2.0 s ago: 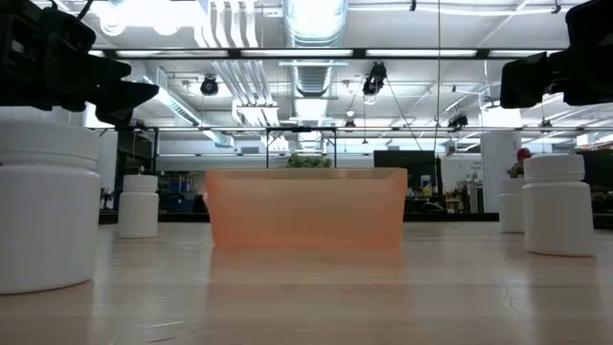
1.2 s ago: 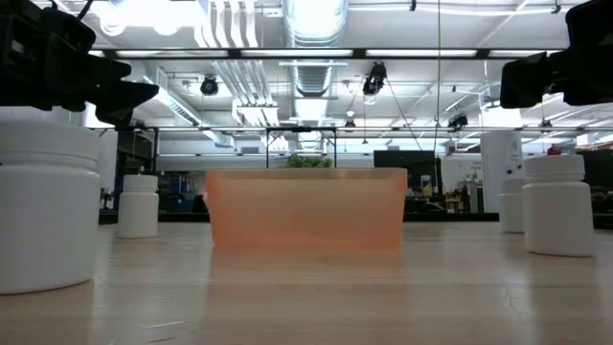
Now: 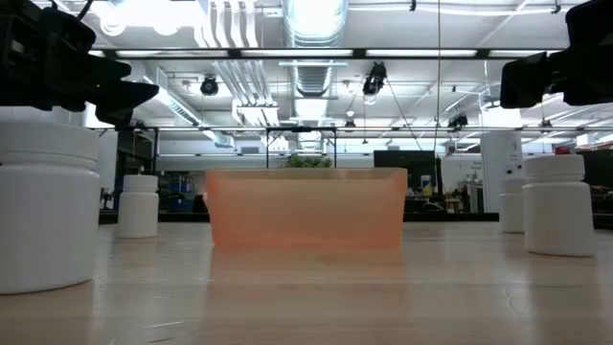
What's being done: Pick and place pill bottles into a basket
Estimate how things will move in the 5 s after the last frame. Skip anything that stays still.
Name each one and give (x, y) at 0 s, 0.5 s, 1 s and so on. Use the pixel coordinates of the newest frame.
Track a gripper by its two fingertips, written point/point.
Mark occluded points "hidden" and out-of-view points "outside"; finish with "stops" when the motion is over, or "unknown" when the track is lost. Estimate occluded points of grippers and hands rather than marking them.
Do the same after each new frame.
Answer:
robot's right gripper: (546, 61)/(503, 74) (543, 70)/(504, 65) (541, 71)/(506, 59) (544, 35)/(502, 50) outside/(505, 9) outside/(490, 11) (506, 38)/(492, 57) (512, 92)/(498, 99) (514, 125)/(500, 130) (514, 146)/(499, 152) (519, 164)/(503, 169)

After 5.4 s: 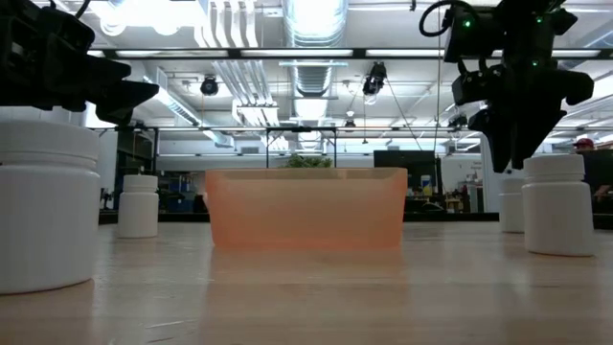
white pill bottle: (516, 206) (516, 206) (516, 206) (514, 203) (504, 176) (486, 141) (459, 119) (420, 109) (387, 126) (371, 169) (367, 194)
robot's right gripper: (515, 168)/(499, 172) (514, 174)/(500, 178) (520, 190)/(505, 194) (517, 191)/(507, 193) (503, 160)/(494, 164) (495, 118)/(485, 125) (471, 104)/(458, 113) (423, 88)/(408, 98) (393, 101)/(377, 110) (379, 148)/(361, 153) (375, 173)/(357, 176)

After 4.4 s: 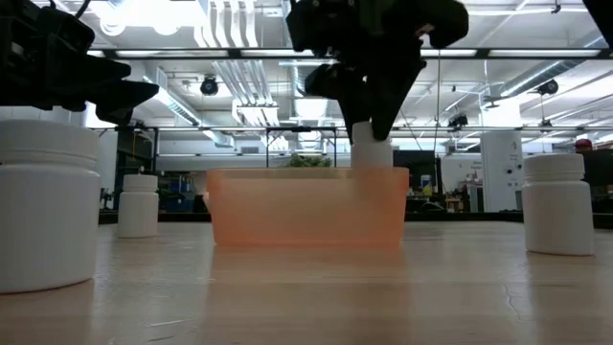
white pill bottle: (372, 163) (367, 192) (367, 204) stops
robot's right gripper: (380, 140)/(363, 145) (375, 169)/(357, 172) (377, 175)/(354, 179) (380, 173)/(355, 177) (381, 137)/(357, 145) (422, 103)/(395, 116) (493, 80)/(447, 99) (537, 88)/(495, 108) (554, 121)/(508, 136) (573, 152)/(523, 163) (584, 183)/(533, 189)

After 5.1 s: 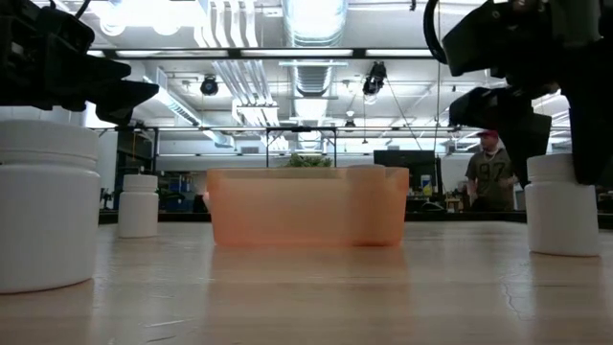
white pill bottle: (561, 205) (570, 205) (563, 193) (512, 140) (459, 97) (416, 90) (379, 108) (365, 145) (362, 192) stops
robot's right gripper: (584, 183)/(533, 189) (587, 181)/(542, 188) (591, 180)/(546, 187) (530, 122)/(494, 133) (464, 56)/(438, 71) (426, 72)/(407, 83) (378, 90)/(363, 98) (372, 130)/(358, 135) (367, 171)/(353, 173) (368, 175)/(353, 177) (371, 176)/(354, 178)

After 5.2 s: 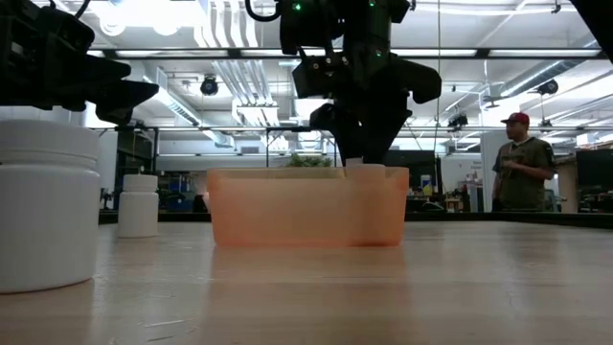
robot's right gripper: (371, 175)/(354, 178) (370, 175)/(354, 178) (376, 175)/(357, 178) (376, 175)/(357, 178) (373, 173)/(355, 176) (376, 172)/(351, 177) (379, 157)/(353, 163) (376, 123)/(352, 131) (380, 136)/(363, 140) (380, 144)/(368, 150) (387, 168)/(376, 171)

